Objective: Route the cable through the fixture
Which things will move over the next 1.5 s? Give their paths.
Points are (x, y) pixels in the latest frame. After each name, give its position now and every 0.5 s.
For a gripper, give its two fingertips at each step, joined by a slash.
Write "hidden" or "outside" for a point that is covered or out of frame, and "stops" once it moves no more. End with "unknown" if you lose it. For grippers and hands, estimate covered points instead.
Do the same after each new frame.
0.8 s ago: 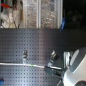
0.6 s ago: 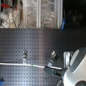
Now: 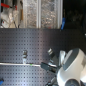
white cable with green markers: (45, 65) (43, 63) (42, 62) (41, 62)
robot's right gripper: (58, 42)/(58, 41) (51, 41)/(52, 40) (48, 40)/(48, 39) (47, 39)/(47, 38)

